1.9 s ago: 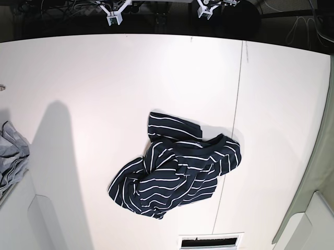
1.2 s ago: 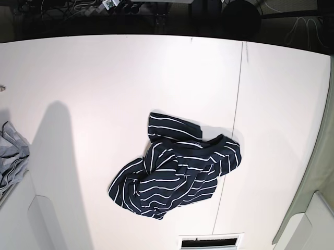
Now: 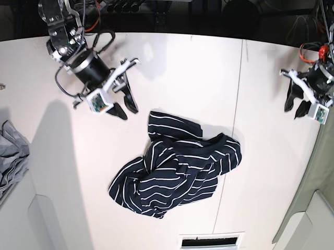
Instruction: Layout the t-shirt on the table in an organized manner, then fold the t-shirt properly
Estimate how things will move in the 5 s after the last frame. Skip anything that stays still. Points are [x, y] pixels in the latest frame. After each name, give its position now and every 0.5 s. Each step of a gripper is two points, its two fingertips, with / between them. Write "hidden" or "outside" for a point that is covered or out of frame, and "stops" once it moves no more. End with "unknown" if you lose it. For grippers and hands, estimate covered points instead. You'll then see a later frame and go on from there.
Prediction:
navy striped t-shirt: [174, 167] [174, 167] [173, 169] [175, 172] [177, 175] [164, 172] [138, 160] [128, 153] [124, 152] stops
robot's left gripper: [291, 116]/[278, 110] [237, 157]/[223, 148] [216, 154]/[215, 153] [231, 201]/[230, 200] [228, 206]/[227, 205] [176, 166]/[175, 165] [129, 120]/[129, 119] [88, 71]/[88, 70] [164, 160]/[156, 147] [194, 142]/[186, 134] [193, 139]/[185, 131]
robot's right gripper: [137, 113]/[128, 118] [172, 160]/[156, 168] [159, 159]/[159, 159] [153, 186]/[153, 186] [126, 202]/[126, 202] [96, 199]/[96, 199] [56, 192]/[55, 192] [48, 167]/[37, 164] [72, 141]/[58, 136] [74, 103]/[59, 98] [77, 136]/[63, 130]

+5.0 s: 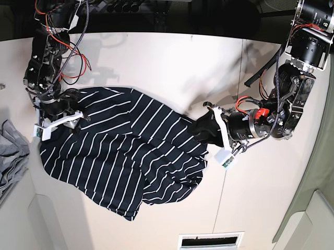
navy striped t-shirt: [124, 152] [123, 151] [110, 144] [95, 131] [95, 131] [97, 132] [115, 139] [115, 139] [115, 139] [115, 139] [118, 141]
robot's left gripper: [193, 139]/[185, 131] [193, 139]/[185, 131] [193, 137]/[185, 128] [192, 136]/[184, 127] [182, 140]/[174, 131] [178, 136]/[170, 126] [178, 135]/[170, 126] [171, 126]/[164, 114] [120, 93]/[112, 74] [97, 89]/[87, 71] [88, 95]/[78, 81]
robot's right gripper: [77, 136]/[63, 130] [78, 132]/[77, 132] [42, 132]/[41, 132] [24, 109]/[15, 100] [28, 105]/[19, 97] [56, 121]/[56, 121] [112, 128]/[104, 125] [84, 141]/[72, 138] [37, 124]/[26, 118] [47, 134]/[36, 125] [65, 133]/[59, 129]

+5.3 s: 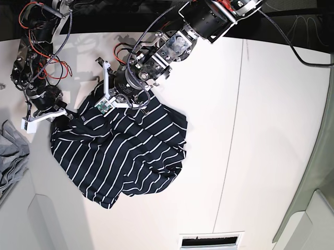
navy striped t-shirt: [119, 142] [132, 163] [135, 171] [191, 166] [202, 159] [185, 152] [170, 143] [155, 136] [151, 134] [159, 132] [150, 140]
robot's left gripper: [96, 102]/[95, 101] [153, 152]/[152, 151] [184, 185]/[183, 184] [280, 237]/[278, 236] [203, 238]/[202, 237] [168, 225]/[167, 224] [149, 205]/[148, 204] [66, 182]/[63, 176] [91, 197]/[88, 192] [121, 194]/[118, 189] [100, 222]/[98, 219]
robot's right gripper: [64, 131]/[63, 131] [56, 149]/[56, 148] [46, 159]/[45, 159] [47, 154]/[46, 154] [29, 134]/[29, 134] [41, 130]/[33, 129] [121, 123]/[107, 127] [60, 103]/[47, 103] [111, 113]/[90, 119] [143, 122]/[123, 127] [113, 135]/[112, 135]

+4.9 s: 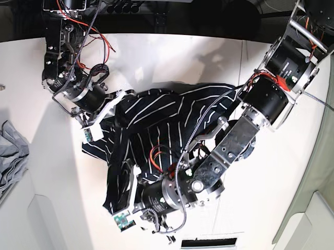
navy striped t-shirt: [159, 136] [116, 133] [75, 116] [75, 110] [80, 112] [81, 113] [79, 114] [78, 115] [78, 115] [75, 115] [74, 115]
robot's left gripper: [113, 211]/[110, 206] outside [45, 200]/[44, 198] [40, 141]/[34, 117] [87, 179]/[75, 157] [131, 158]/[119, 140] [141, 155]/[129, 136] [139, 159]/[127, 140] [161, 132]/[150, 113] [141, 88]/[130, 69] [110, 73]/[99, 55]
robot's right gripper: [125, 129]/[124, 129] [29, 135]/[28, 135] [12, 107]/[11, 107] [8, 95]/outside [44, 109]/[29, 104] [48, 110]/[34, 107] [13, 133]/[12, 132] [52, 131]/[37, 124] [115, 131]/[96, 134] [95, 141]/[94, 141] [89, 180]/[88, 180]

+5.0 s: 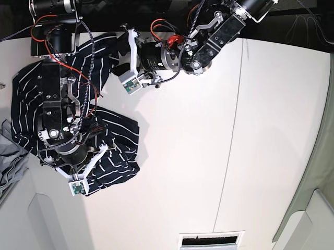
navy striped t-shirt: [74, 115] [72, 117] [69, 121] [68, 122] [68, 122] [68, 122] [80, 127] [101, 135] [121, 143] [144, 146] [144, 145]
robot's left gripper: [110, 73]/[99, 55] [121, 69]/[109, 54] [130, 98]/[118, 82] [149, 150]/[133, 138] [134, 148]/[118, 139] [137, 144]/[120, 135] [118, 138]/[117, 138] [161, 179]/[160, 178] [240, 214]/[239, 214] [256, 223]/[255, 222] [257, 213]/[256, 212]
robot's right gripper: [89, 180]/[88, 180] [24, 190]/[23, 190] [48, 161]/[32, 156] [115, 109]/[97, 111] [119, 92]/[100, 93] [119, 91]/[100, 93] [118, 91]/[100, 93] [109, 86]/[98, 88] [90, 84]/[80, 85] [67, 95]/[57, 94] [67, 138]/[54, 135]

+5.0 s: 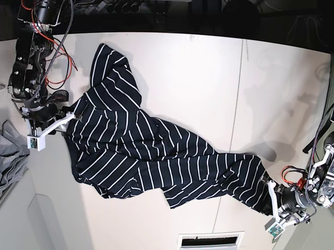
navy striped t-shirt: [144, 145] [144, 144] [146, 145] [149, 147] [152, 149] [152, 147] [152, 147] [151, 146] [151, 146] [147, 147] [147, 147]
robot's left gripper: [257, 213]/[256, 212] [258, 205]/[257, 204] [256, 204]/[256, 203] [259, 206]/[258, 205] [273, 210]/[273, 209] [273, 208]/[273, 207] [280, 218]/[268, 211] [275, 197]/[263, 189] [270, 187]/[259, 180] [260, 162]/[250, 152] [214, 162]/[203, 149]
robot's right gripper: [67, 138]/[54, 135] [79, 169]/[64, 164] [103, 167]/[91, 162] [106, 177]/[105, 177] [126, 143]/[125, 143] [129, 135]/[129, 135] [110, 220]/[88, 222] [143, 151]/[128, 154] [152, 118]/[152, 118] [109, 74]/[109, 74] [120, 112]/[120, 112]

